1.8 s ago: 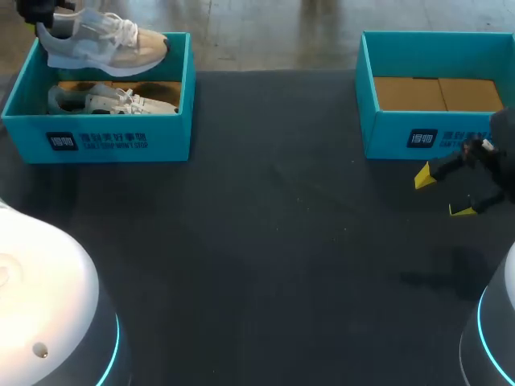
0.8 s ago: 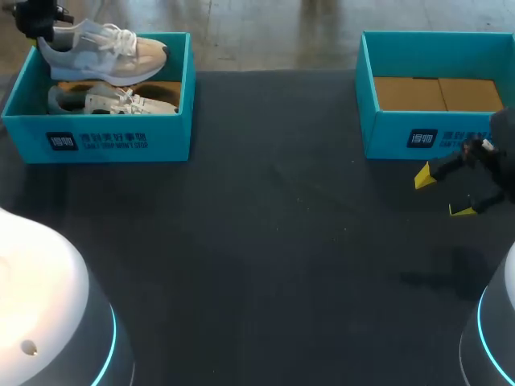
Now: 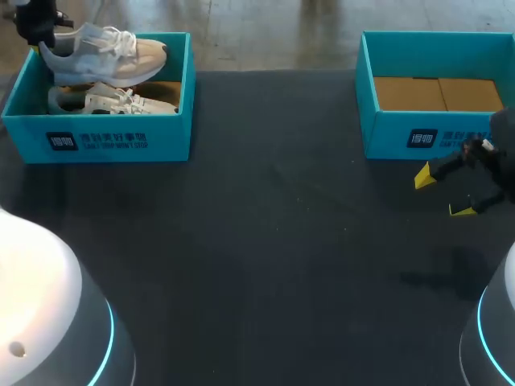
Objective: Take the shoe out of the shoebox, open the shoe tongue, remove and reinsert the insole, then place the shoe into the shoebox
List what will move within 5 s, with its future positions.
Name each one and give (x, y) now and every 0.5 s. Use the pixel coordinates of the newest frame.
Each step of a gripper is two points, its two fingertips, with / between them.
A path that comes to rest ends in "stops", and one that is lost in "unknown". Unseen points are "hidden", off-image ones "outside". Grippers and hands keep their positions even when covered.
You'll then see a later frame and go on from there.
beige and grey sneaker: (102, 57) (104, 57) (106, 62) (108, 67) (113, 70) (116, 74) (117, 79) stops
robot's left gripper: (44, 52)/(39, 51) (47, 50)/(42, 50) (50, 58)/(45, 57) (53, 64)/(48, 63) (58, 68)/(54, 67) (61, 70)/(56, 70) (62, 74)/(57, 73) (74, 73)/(45, 71) (71, 55)/(35, 55) (63, 40)/(26, 43) (52, 34)/(14, 37)

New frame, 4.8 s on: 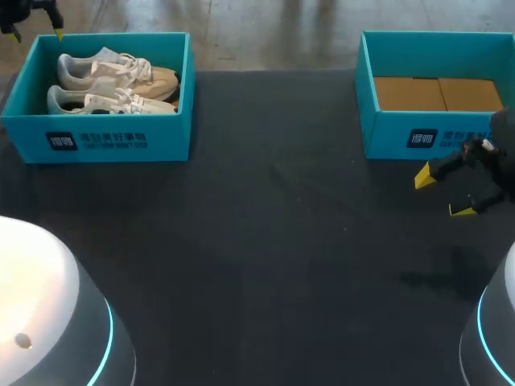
white sneaker with black logo: (112, 112) (112, 112) (112, 112) (112, 112) (112, 112) (112, 112) (112, 112) (112, 112) (112, 112) (113, 106) (111, 95)
robot's left gripper: (58, 35)/(20, 39) (48, 34)/(9, 37) (43, 44)/(5, 46) (49, 72)/(11, 71) (53, 89)/(15, 86) (61, 92)/(31, 89) (66, 100)/(41, 97) (67, 105)/(46, 102) (64, 107)/(48, 104) (59, 106)/(53, 104) (56, 98)/(51, 98)

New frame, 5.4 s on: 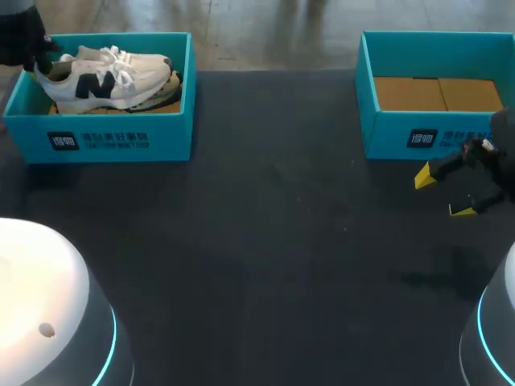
white sneaker with black logo: (102, 80) (89, 63) (86, 43) (104, 57) (138, 84) (172, 118) (201, 148) (230, 179) (244, 207) (260, 221) (268, 228)
robot's left gripper: (47, 81)/(43, 80) (29, 60)/(25, 59) (17, 35)/(12, 34) (25, 39)/(20, 38) (58, 62)/(53, 60) (94, 94)/(89, 92) (129, 126)/(124, 124) (148, 152)/(143, 150) (165, 185)/(161, 183) (184, 201)/(179, 200) (199, 209)/(195, 208)

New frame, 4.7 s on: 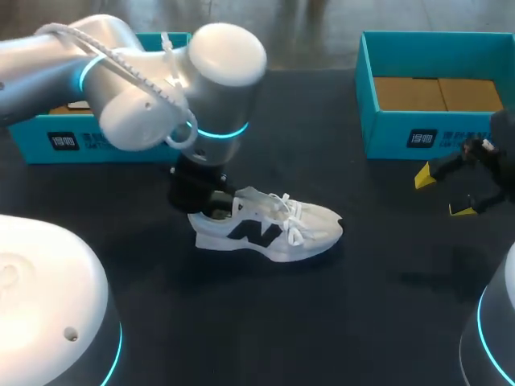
robot's left gripper: (191, 206)/(186, 204) (203, 211)/(198, 210) (205, 212)/(200, 210) (216, 210)/(192, 202) (211, 185)/(168, 176) (194, 160)/(148, 154) (183, 151)/(136, 151) (181, 149)/(134, 148) (169, 157)/(124, 171) (163, 154)/(126, 182) (159, 159)/(134, 193)

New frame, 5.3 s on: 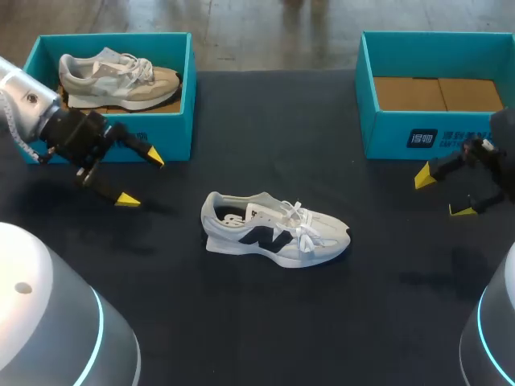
robot's left gripper: (160, 167)/(139, 202) (162, 168)/(142, 203) (170, 189)/(159, 223) (149, 190)/(137, 223) (144, 189)/(130, 220) (147, 190)/(132, 222) (155, 189)/(144, 220) (175, 193)/(166, 224) (195, 199)/(187, 230) (209, 202)/(202, 232) (217, 207)/(209, 237)

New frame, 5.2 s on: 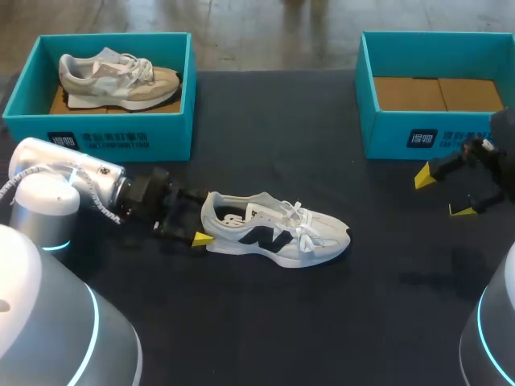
robot's left gripper: (220, 208)/(211, 238) (226, 209)/(218, 239) (234, 211)/(225, 241) stops
robot's right gripper: (418, 186)/(448, 209) (418, 186)/(448, 209) (418, 186)/(448, 209) (418, 186)/(448, 209) (418, 186)/(448, 209) (418, 186)/(448, 209) (418, 186)/(448, 209) (403, 179)/(436, 201) (356, 176)/(395, 191) (328, 171)/(372, 182) (289, 171)/(337, 179)

